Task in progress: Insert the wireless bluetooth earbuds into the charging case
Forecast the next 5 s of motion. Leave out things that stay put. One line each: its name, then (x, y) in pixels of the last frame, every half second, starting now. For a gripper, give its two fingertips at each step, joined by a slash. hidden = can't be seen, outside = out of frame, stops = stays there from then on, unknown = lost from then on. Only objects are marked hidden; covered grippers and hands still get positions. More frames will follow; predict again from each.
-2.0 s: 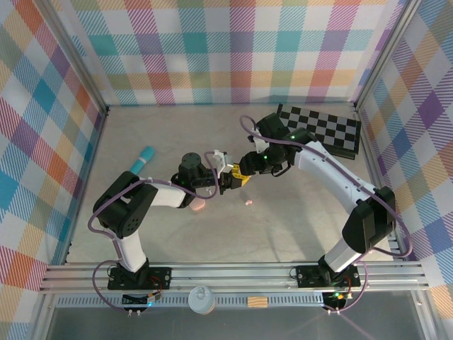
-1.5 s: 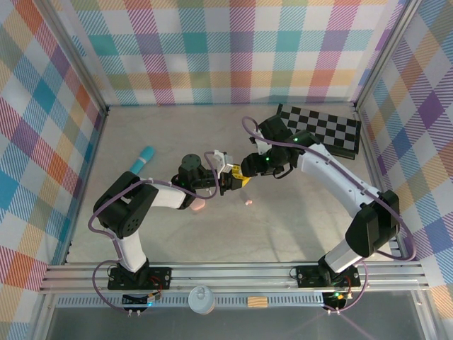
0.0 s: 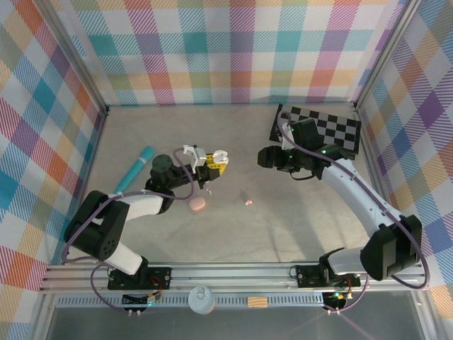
white charging case: (220, 157) (213, 161) (209, 164) (211, 166) (212, 166) stops
white earbud: (209, 191) (209, 191) (209, 191) (209, 191) (210, 192) (210, 192) (226, 199) (235, 203) stops
robot's left gripper: (223, 160)/(225, 164) (211, 159)/(213, 164) (213, 168)/(215, 173) (214, 170)/(216, 175) (214, 170)/(216, 175) (215, 170)/(217, 175) stops
robot's right gripper: (258, 161)/(271, 163) (233, 169)/(244, 170) (210, 182)/(217, 181) (209, 190)/(214, 189) (209, 192)/(212, 191) (210, 191)/(212, 191) (229, 199)/(231, 199) (235, 204)/(241, 203) (230, 197)/(237, 196) (230, 202)/(237, 200) (233, 203)/(237, 201)

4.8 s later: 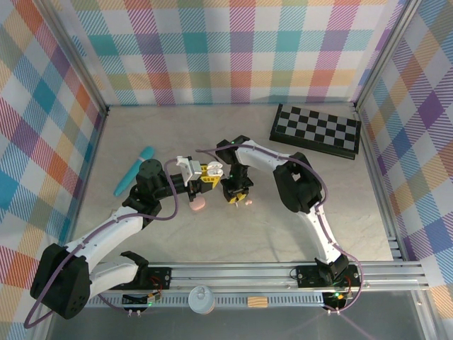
white charging case: (214, 169) (214, 169) (212, 168) (218, 168) (224, 167) (229, 164) (231, 165) (231, 164) (232, 162) (232, 159) (231, 156)
white earbud: (236, 203) (236, 203) (240, 191) (240, 174) (238, 163) (235, 162) hidden hidden hidden hidden hidden
robot's left gripper: (218, 172)/(219, 177) (217, 172)/(219, 177) (215, 172)/(217, 176) (219, 171)/(221, 175) (227, 170)/(229, 173) (233, 166)/(235, 170) (233, 168)/(235, 172) (234, 168)/(235, 171) (234, 165)/(236, 169) (234, 164)/(236, 167) (233, 158)/(236, 162)
robot's right gripper: (232, 203)/(237, 201) (233, 202)/(237, 201) (237, 188)/(241, 187) (239, 167)/(243, 166) (235, 159)/(239, 158) (230, 158)/(234, 157) (228, 158)/(232, 157) (228, 158)/(232, 157) (228, 156)/(231, 154) (229, 155)/(232, 153) (230, 152)/(234, 151)

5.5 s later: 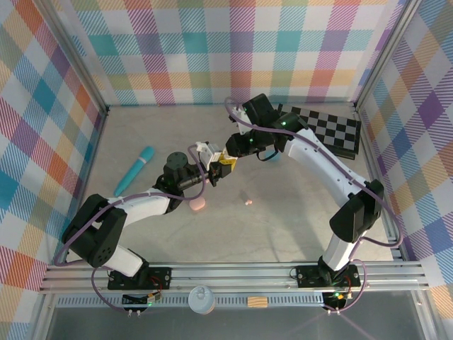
white charging case: (231, 154) (231, 154) (231, 154) hidden hidden (227, 159) (228, 162) (229, 162) (229, 168) stops
robot's left gripper: (233, 157)/(235, 160) (233, 157)/(235, 160) (233, 156)/(236, 159) (233, 156)/(236, 160) (232, 159)/(235, 163) (230, 161)/(232, 165) (230, 164)/(232, 168) (230, 160)/(232, 165) (231, 168)/(232, 173) (230, 172)/(231, 177) (230, 172)/(231, 176)
robot's right gripper: (229, 151)/(233, 149) (227, 151)/(234, 149) (224, 151)/(234, 148) (222, 154)/(230, 152) (225, 152)/(235, 150) (230, 146)/(243, 145) (229, 152)/(242, 151) (232, 155)/(245, 152) (241, 181)/(245, 164) (235, 180)/(234, 168) (230, 176)/(230, 168)

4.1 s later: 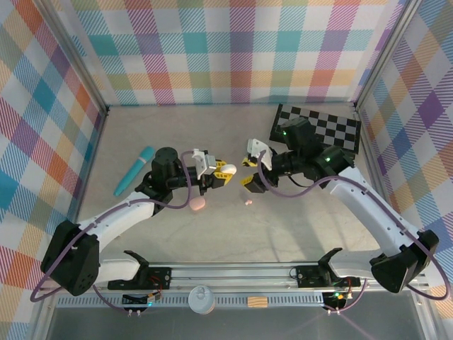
white charging case: (229, 169) (229, 170) (230, 170) (233, 169) (241, 166) (234, 161) (240, 160) stops
pink charging case: (197, 204) (197, 204) (197, 204) (197, 204) (197, 204) (197, 204) (197, 204) (199, 206) (200, 208) (200, 208) (209, 186)
robot's left gripper: (230, 170)/(232, 174) (230, 173)/(231, 177) (230, 172)/(231, 176) (228, 165)/(231, 181) (218, 169)/(228, 190) (215, 172)/(226, 192) (201, 166)/(218, 185) (184, 189)/(199, 207) (188, 200)/(200, 215) (194, 203)/(199, 210) (204, 185)/(209, 193)
robot's right gripper: (241, 183)/(243, 166) (234, 179)/(233, 168) (230, 175)/(230, 168) (237, 174)/(237, 168) (243, 167)/(245, 164) (234, 161)/(238, 161) (246, 157)/(257, 158) (248, 155)/(262, 153) (249, 157)/(263, 154) (250, 159)/(264, 157) (249, 161)/(260, 166)

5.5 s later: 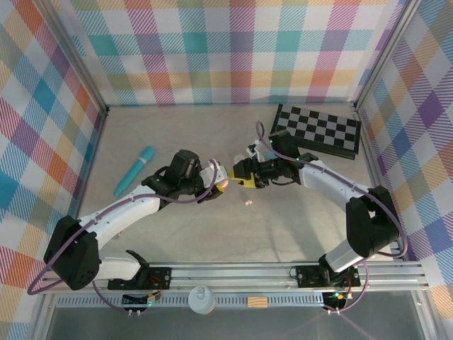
pink charging case: (222, 183) (223, 185) (226, 178) (229, 169) (231, 162) (231, 158) stops
robot's left gripper: (218, 180)/(222, 189) (220, 182)/(223, 191) (220, 182)/(224, 194) (219, 165)/(229, 185) (222, 152)/(232, 171) (227, 154)/(233, 170) (228, 151)/(233, 165) stops
robot's right gripper: (230, 177)/(239, 183) (224, 184)/(229, 188) (223, 184)/(226, 186) (233, 170)/(234, 172) (237, 161)/(237, 164) (238, 158)/(237, 160) stops

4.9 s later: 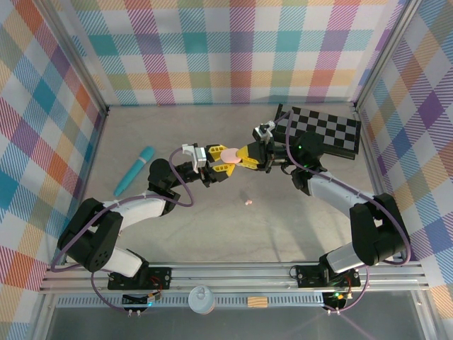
pink charging case: (231, 156) (231, 155) (231, 156) (228, 162) (228, 165) stops
robot's left gripper: (231, 152)/(234, 164) (232, 153)/(234, 163) (230, 153)/(233, 162) (227, 161)/(229, 168) (229, 165)/(230, 172) (229, 165)/(230, 172) stops
robot's right gripper: (238, 155)/(237, 158) (238, 155)/(237, 158) (238, 150)/(241, 157) (234, 167)/(243, 155) (232, 168)/(241, 153) (233, 158)/(243, 141) (231, 155)/(243, 140) (232, 157)/(238, 146) (231, 156)/(234, 150) (230, 159)/(235, 147) (230, 165)/(235, 151)

